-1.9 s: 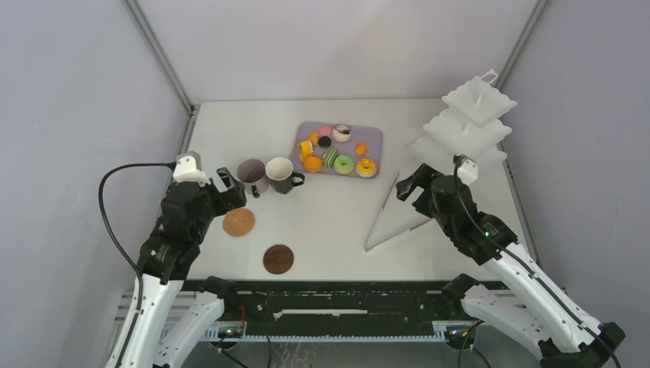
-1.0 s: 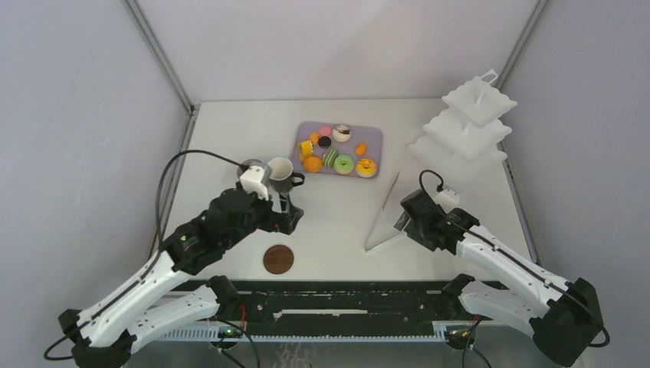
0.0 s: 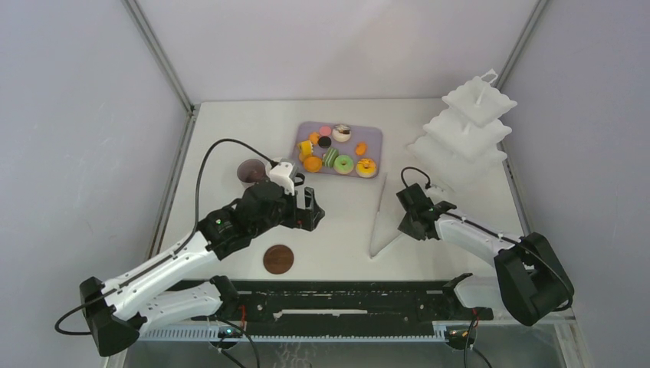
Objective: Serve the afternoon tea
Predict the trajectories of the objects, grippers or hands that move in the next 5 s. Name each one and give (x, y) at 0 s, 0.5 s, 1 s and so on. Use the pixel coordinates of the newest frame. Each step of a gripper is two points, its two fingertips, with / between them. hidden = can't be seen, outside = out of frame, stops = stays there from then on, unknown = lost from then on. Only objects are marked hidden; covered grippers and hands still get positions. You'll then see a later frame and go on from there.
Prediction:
robot's left gripper: (296, 204)/(323, 212) (299, 205)/(326, 212) (301, 205)/(328, 212) (301, 205)/(328, 212) (301, 205)/(328, 212) (301, 205)/(328, 213) (302, 205)/(329, 213) (294, 187)/(323, 195) (282, 183)/(312, 189) stops
robot's right gripper: (404, 229)/(409, 232) (395, 221)/(422, 229) (378, 233)/(404, 242) (374, 233)/(401, 241) (389, 236)/(394, 237) (395, 235)/(400, 234) (384, 231)/(406, 230) (388, 217)/(416, 221) (383, 217)/(412, 220) (384, 217)/(405, 220) (389, 214)/(393, 215)

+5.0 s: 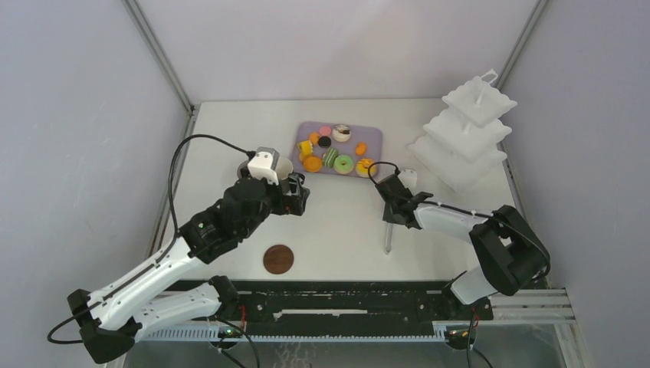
metal tongs: (393, 210) (388, 201) (387, 188) (388, 183) (386, 182) (384, 180) (383, 181) (384, 180) (399, 175) (429, 176) (451, 173)
yellow donut: (366, 168) (366, 168) (366, 168) (366, 168) (366, 168) (365, 168) (363, 167) (363, 166) (378, 152) (413, 147) (441, 139)
robot's left gripper: (277, 184)/(308, 190) (274, 187)/(305, 193) (271, 188)/(302, 194) (269, 187)/(300, 193) (268, 187)/(299, 192) (267, 186)/(299, 192) (267, 186)/(299, 192) (268, 186)/(299, 192) (269, 186)/(301, 192) (276, 181)/(307, 187) (292, 163)/(322, 169)
robot's right gripper: (390, 215)/(394, 216) (390, 199)/(399, 199) (382, 193)/(391, 192) (384, 188)/(395, 187) (385, 186)/(396, 186) (382, 183)/(393, 183) (380, 184)/(392, 184) (382, 184)/(389, 184) (389, 174)/(395, 174) (435, 177)/(442, 179) (445, 178)/(452, 181)

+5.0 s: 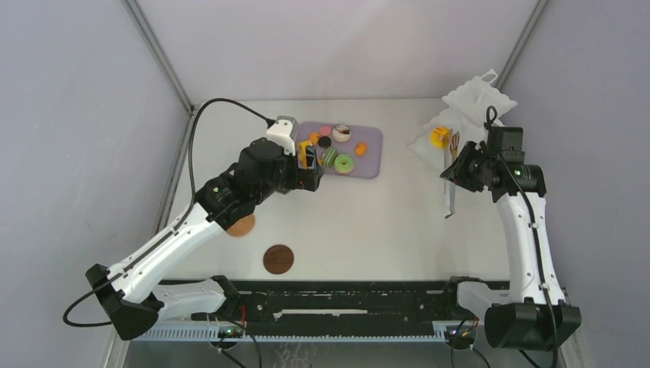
metal tongs: (451, 171) (453, 161) (454, 158) (453, 158) (458, 167) (465, 179) (472, 191) (476, 197) stops
yellow donut: (441, 137) (451, 131) stops
robot's left gripper: (291, 162)/(322, 169) (289, 161)/(319, 167) (289, 161)/(320, 167) (292, 163)/(322, 169) (305, 157)/(334, 162) (370, 141)/(393, 138) (407, 141)/(421, 129) (413, 134)/(424, 119) (422, 133)/(430, 121) (424, 131)/(428, 125) (427, 132)/(429, 128)
robot's right gripper: (445, 176)/(451, 179) (448, 167)/(453, 171) (447, 162)/(453, 166) (447, 159)/(457, 167) (453, 164)/(463, 171) (457, 192)/(466, 198) (468, 200)/(478, 207) stops

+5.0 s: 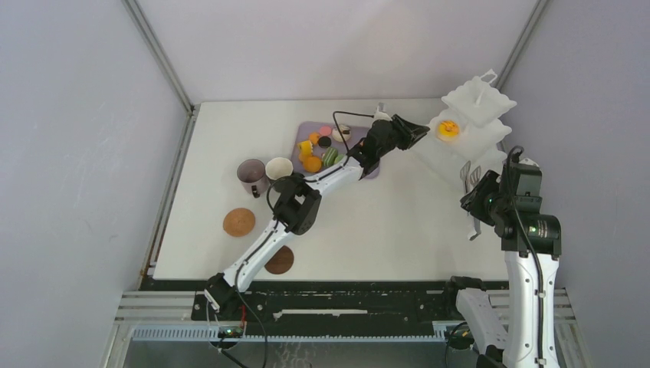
metal tongs: (473, 197) (473, 197) (474, 200) (474, 199) (472, 199) (463, 201) (434, 196) (391, 182) (371, 171) (367, 168) (365, 169)
yellow donut: (448, 130) (447, 132) (440, 138) (433, 143) (427, 143) stops
white three-tier stand: (464, 134) (464, 136) (459, 142) (451, 146) (445, 146) stops
robot's left gripper: (427, 132)/(429, 129) (428, 131)/(428, 131) (424, 135)/(424, 135) (413, 137)/(413, 137) (407, 139)/(407, 139) (399, 143)/(405, 136) (348, 140)/(359, 136) (260, 157)/(279, 153) (253, 168)/(272, 165) stops
robot's right gripper: (464, 200)/(474, 206) (465, 200)/(475, 206) (467, 202)/(476, 207) (466, 202)/(475, 208) (463, 202)/(473, 207) (458, 203)/(467, 208) (419, 215)/(427, 215) (377, 193)/(386, 193) (365, 172)/(376, 173) (361, 173)/(371, 175) (361, 173)/(370, 174)

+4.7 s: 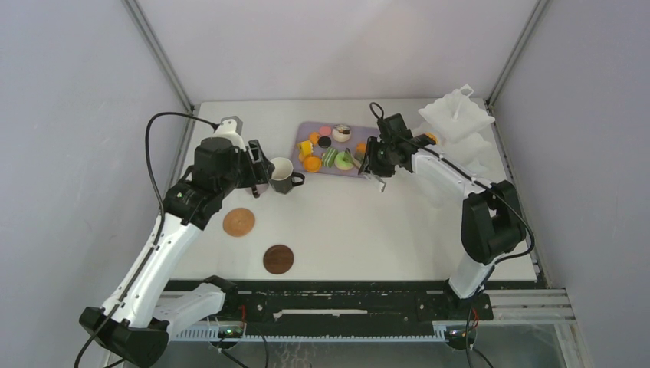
metal tongs: (366, 168) (365, 170) (364, 170) (367, 164) (376, 158) (385, 141) (414, 118) (469, 111) (479, 124) (487, 136) (485, 134)
green donut: (344, 161) (346, 161) (345, 162) (345, 152) (349, 142) (356, 118) (385, 85) (450, 69) (463, 87) (474, 103) (466, 101)
robot's right gripper: (361, 172)/(370, 174) (361, 175)/(374, 177) (357, 175)/(366, 178) (361, 165)/(370, 169) (370, 163)/(379, 166) (374, 156)/(383, 158) (408, 118)/(418, 121) (468, 109)/(477, 114) (497, 115)/(505, 122) (482, 133)/(489, 140) (475, 132)/(482, 139)

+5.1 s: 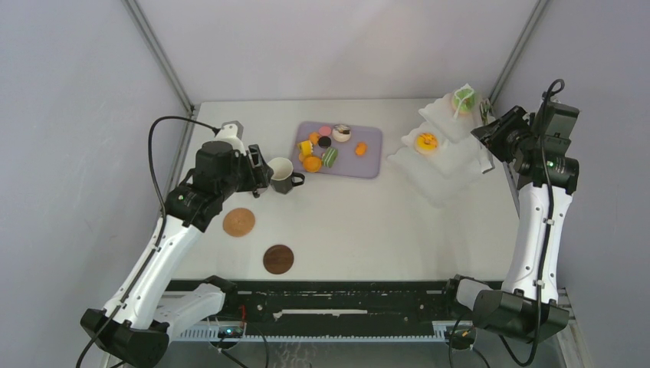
metal tongs: (484, 134) (485, 135) (490, 151) (446, 192) (383, 191) (370, 171) (363, 164) (362, 164) (363, 163) (366, 157) (379, 155)
small orange pastry: (361, 148) (361, 148) (361, 148) (361, 148) (361, 148) (361, 148) hidden hidden hidden (359, 140) (368, 133)
robot's right gripper: (475, 132)/(482, 139) (475, 131)/(484, 140) (482, 153)/(491, 160) (439, 200)/(446, 201) (377, 197)/(385, 196) (364, 179)/(376, 180) (353, 172)/(366, 174) (356, 170)/(368, 171) (358, 169)/(368, 170) (360, 166)/(370, 166) (371, 159)/(382, 159)

